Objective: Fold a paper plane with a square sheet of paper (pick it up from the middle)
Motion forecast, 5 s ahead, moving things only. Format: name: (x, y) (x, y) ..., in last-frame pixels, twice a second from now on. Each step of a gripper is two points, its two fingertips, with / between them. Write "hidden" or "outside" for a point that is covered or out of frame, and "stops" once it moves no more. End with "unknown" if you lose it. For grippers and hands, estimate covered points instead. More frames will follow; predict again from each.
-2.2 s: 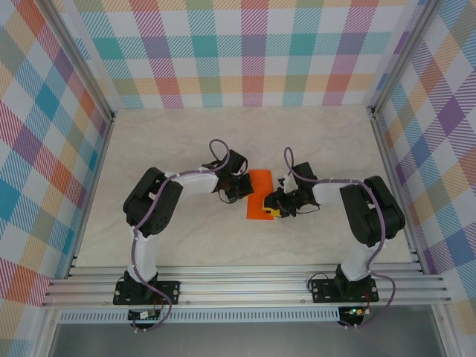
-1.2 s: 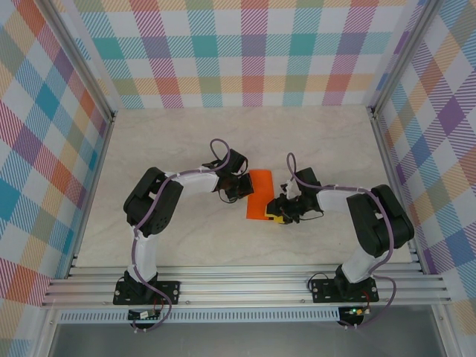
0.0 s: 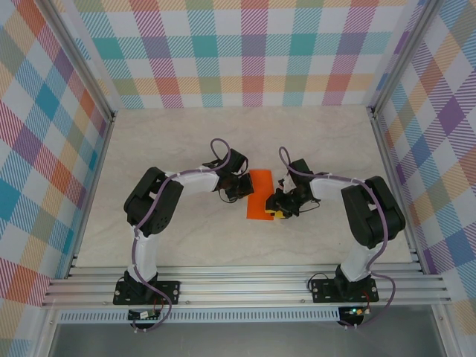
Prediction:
robot's right gripper: (266, 211)/(271, 214) (265, 212)/(270, 216) (265, 215)/(270, 219) (265, 203)/(270, 206) (263, 193)/(268, 196) (262, 179)/(267, 182) (265, 183)/(270, 187) (265, 177)/(270, 180) (265, 170)/(269, 173) stops

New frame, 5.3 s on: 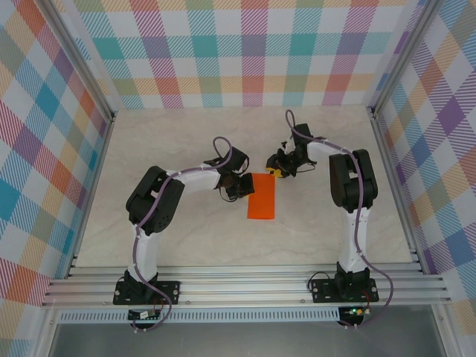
robot's left gripper: (252, 194)/(252, 194) (252, 193)/(252, 193) (252, 194)/(252, 194) (252, 194)/(252, 194) (251, 195)/(251, 195) (237, 199)/(245, 196) (241, 202)/(249, 198) (242, 203)/(249, 200) (244, 205)/(251, 202) (250, 202)/(255, 199) (254, 196)/(258, 194)
robot's right gripper: (266, 170)/(270, 173) (269, 170)/(274, 174) (265, 198)/(271, 202) (262, 202)/(268, 205) (265, 210)/(275, 215) (265, 194)/(280, 200) (261, 190)/(274, 197) (260, 190)/(273, 197) (260, 190)/(273, 197) (260, 190)/(273, 197) (265, 188)/(280, 196)

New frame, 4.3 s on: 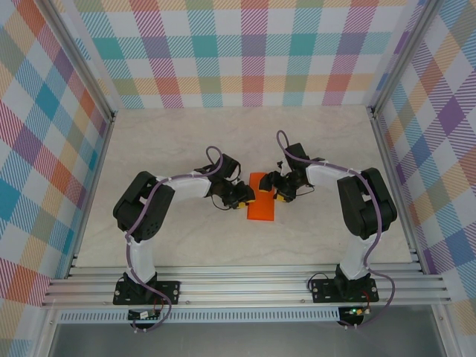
robot's left gripper: (248, 204)/(254, 200) (253, 197)/(258, 195) (256, 193)/(259, 191) (255, 192)/(262, 187) (255, 189)/(261, 186) (255, 189)/(260, 186) (255, 190)/(260, 186) (250, 192)/(257, 188) (237, 187)/(247, 182) (237, 192)/(245, 188) (242, 195)/(249, 192)
robot's right gripper: (260, 190)/(273, 197) (261, 189)/(275, 197) (266, 198)/(281, 202) (258, 215)/(275, 210) (251, 218)/(267, 210) (248, 215)/(262, 206) (254, 213)/(259, 209) (255, 210)/(255, 210) (257, 205)/(257, 205) (262, 201)/(262, 201) (265, 204)/(266, 204)

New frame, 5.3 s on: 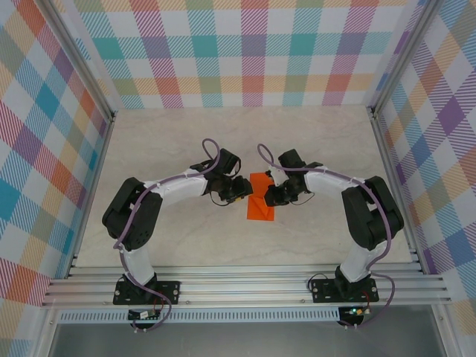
robot's left gripper: (244, 197)/(251, 194) (248, 198)/(254, 196) (253, 198)/(258, 196) (255, 197)/(259, 195) (257, 197)/(261, 195) stops

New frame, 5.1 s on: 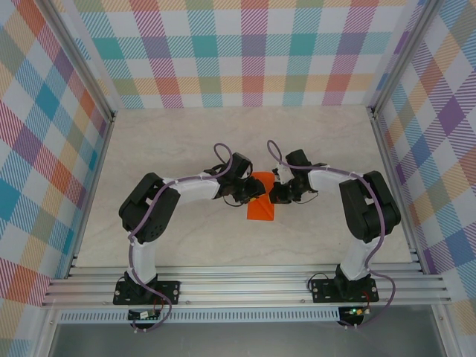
robot's right gripper: (270, 201)/(270, 201) (271, 202)/(271, 202) (271, 201)/(271, 201) (271, 202)/(272, 202) (269, 200)/(273, 200) (271, 196)/(272, 197) (265, 210)/(266, 210) (270, 213)/(271, 213) (271, 211)/(273, 211) (267, 215)/(269, 215) (270, 216)/(272, 217)

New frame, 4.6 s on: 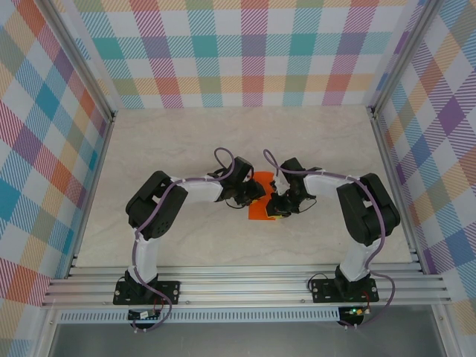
robot's left gripper: (260, 199)/(264, 196) (260, 199)/(264, 196) (260, 199)/(264, 196) (260, 199)/(264, 196) (260, 199)/(264, 196) (260, 194)/(267, 190) (269, 202)/(275, 198) (266, 205)/(272, 201) (261, 199)/(267, 196) (252, 192)/(258, 188) (243, 185)/(250, 180)

